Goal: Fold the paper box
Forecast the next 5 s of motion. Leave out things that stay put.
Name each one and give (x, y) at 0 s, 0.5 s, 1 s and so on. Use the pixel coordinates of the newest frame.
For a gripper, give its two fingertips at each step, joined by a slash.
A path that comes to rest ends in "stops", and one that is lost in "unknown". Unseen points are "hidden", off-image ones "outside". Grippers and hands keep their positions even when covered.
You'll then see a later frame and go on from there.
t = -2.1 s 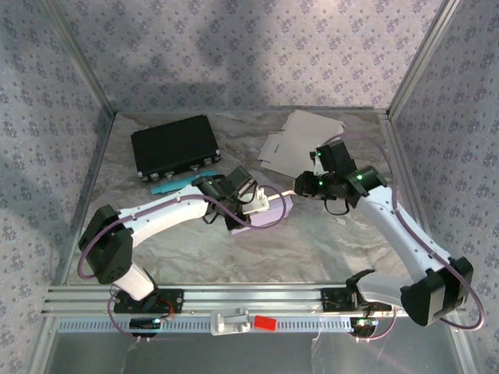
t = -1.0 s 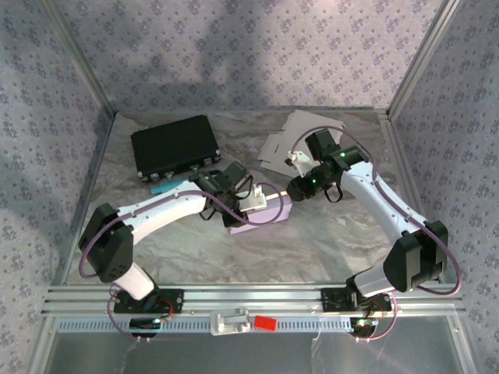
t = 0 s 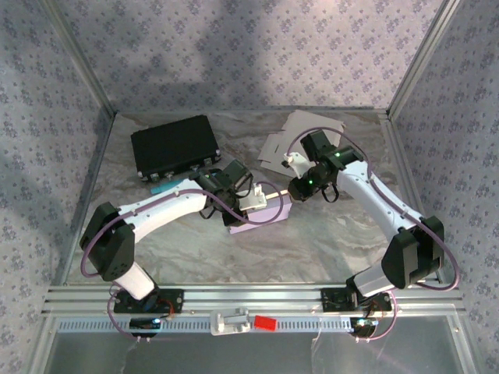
robot's left gripper: (241, 213)/(243, 220) (241, 212)/(243, 219) (240, 211)/(243, 219) (241, 211)/(243, 218) (241, 211)/(243, 218) (241, 211)/(243, 218) (241, 210)/(243, 217) (237, 205)/(242, 215) (227, 198)/(238, 212) (207, 193)/(219, 196) (216, 203)/(226, 207)

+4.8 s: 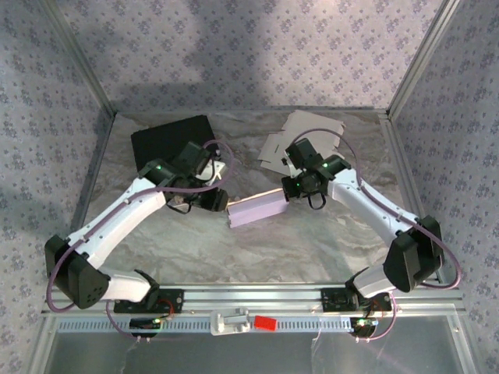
robot's left gripper: (213, 201)/(224, 204) (220, 205)/(227, 208) (221, 202)/(225, 204) (222, 203)/(224, 204) (224, 203)/(224, 203) (222, 200)/(222, 200) (223, 199)/(223, 199) (224, 204)/(224, 204) (225, 204)/(225, 204) (225, 204)/(225, 204) (219, 207)/(228, 207)
robot's right gripper: (290, 192)/(290, 192) (289, 191)/(289, 190) (289, 191)/(289, 190) (289, 191)/(289, 190) (289, 190)/(289, 190) (286, 191)/(286, 191) (287, 191)/(287, 191) (287, 193)/(288, 193) (288, 181)/(302, 193) (284, 190)/(291, 204) (286, 197)/(290, 205)

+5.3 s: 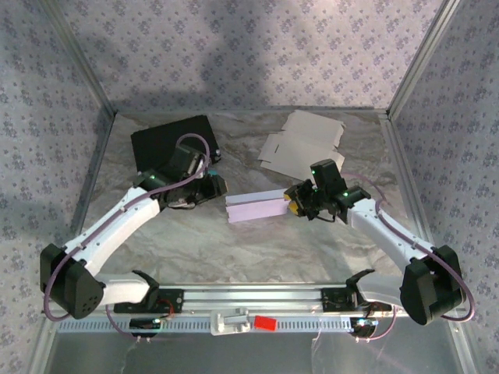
lavender paper box: (257, 205) (257, 205) (262, 207) (267, 215) (271, 225) (238, 228) (186, 228) (165, 229) stops
flat white cardboard box blank: (304, 149) (304, 149) (304, 149) (304, 149) (304, 149) (304, 149) (304, 149) (304, 149) (304, 149) (296, 163) (289, 179)
robot's left gripper: (214, 195)/(224, 190) (224, 202)/(228, 200) (228, 203)/(228, 203) (230, 232)/(235, 233) (217, 203)/(225, 201) (204, 199)/(211, 196) (182, 210)/(189, 206) (180, 215)/(186, 211) (205, 200)/(211, 197) (236, 179)/(240, 176) (239, 182)/(244, 179)
robot's right gripper: (286, 197)/(290, 205) (286, 197)/(290, 205) (288, 197)/(292, 204) (301, 197)/(311, 207) (298, 225)/(314, 233) (263, 228)/(274, 230) (203, 224)/(212, 225) (188, 222)/(201, 223) (275, 147)/(286, 155) (290, 161)/(299, 169) (282, 179)/(295, 187)

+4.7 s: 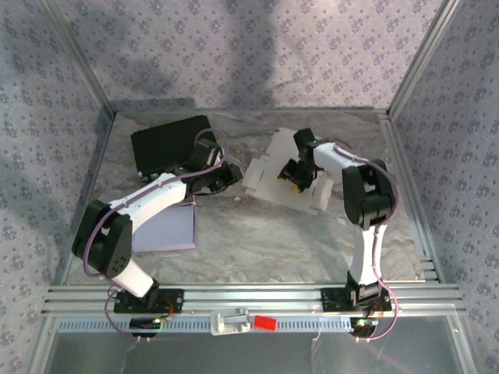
flat white cardboard box blank: (291, 173) (288, 184) (287, 188) (289, 188) (291, 188) (292, 185) (292, 172) (292, 160) (303, 152) (308, 148) (307, 147)
robot's left gripper: (236, 180)/(241, 177) (245, 183)/(250, 180) (244, 195)/(249, 192) (243, 196)/(248, 194) (244, 194)/(248, 193) (244, 194)/(248, 193) (245, 193)/(249, 191) (243, 175)/(253, 174) (251, 177)/(263, 187) (262, 165)/(272, 175) (265, 156)/(265, 156)
robot's right gripper: (282, 182)/(292, 189) (322, 175)/(334, 184) (326, 189)/(337, 199) (317, 191)/(325, 201) (320, 188)/(327, 198) (323, 183)/(326, 189) (323, 169)/(323, 170) (323, 154)/(323, 154) (333, 137)/(333, 137) (334, 140)/(334, 140) (343, 115)/(346, 136)

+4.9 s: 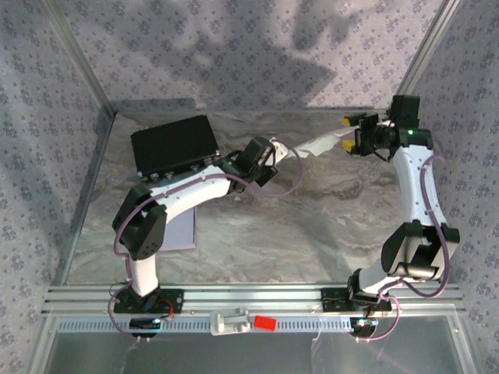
flat white cardboard box blank: (310, 146) (294, 152) (282, 158) (288, 153) (297, 151) (301, 152) (297, 160) (291, 172) (287, 182) stops
robot's left gripper: (266, 163)/(267, 163) (250, 156)/(250, 156) (247, 163)/(247, 163) (242, 155)/(254, 165) (219, 167)/(238, 177) (240, 155)/(258, 165) (256, 160)/(256, 160) (249, 171)/(249, 171) (244, 182)/(244, 182) stops
robot's right gripper: (342, 124)/(343, 141) (321, 122)/(324, 146) (300, 127)/(302, 150) (303, 131)/(303, 132) (335, 129)/(335, 130) (333, 132)/(333, 132) (338, 129)/(334, 138) (356, 115)/(355, 139) (294, 137)/(301, 153) (278, 136)/(282, 146) (280, 139)/(282, 143)

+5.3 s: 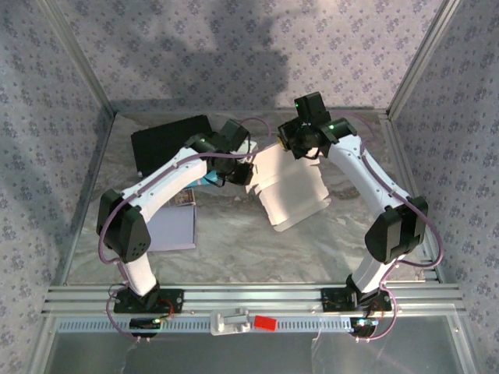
flat white cardboard box blank: (289, 179) (292, 180) (290, 179) (289, 180) (290, 190) (294, 194) (294, 189) stops
robot's left gripper: (245, 179)/(247, 180) (239, 150)/(249, 148) (259, 155)/(267, 148) (259, 156)/(267, 149) (237, 151)/(243, 144) (223, 179)/(227, 176) (228, 188)/(231, 187) (243, 198)/(246, 198) (249, 198)/(253, 199) (253, 194)/(257, 196) (255, 193)/(259, 195)
robot's right gripper: (281, 141)/(281, 141) (287, 141)/(287, 142) (287, 143)/(287, 143) (286, 143)/(286, 144) (295, 153)/(295, 154) (289, 159)/(289, 159) (284, 157)/(284, 158) (283, 163)/(283, 163) stops

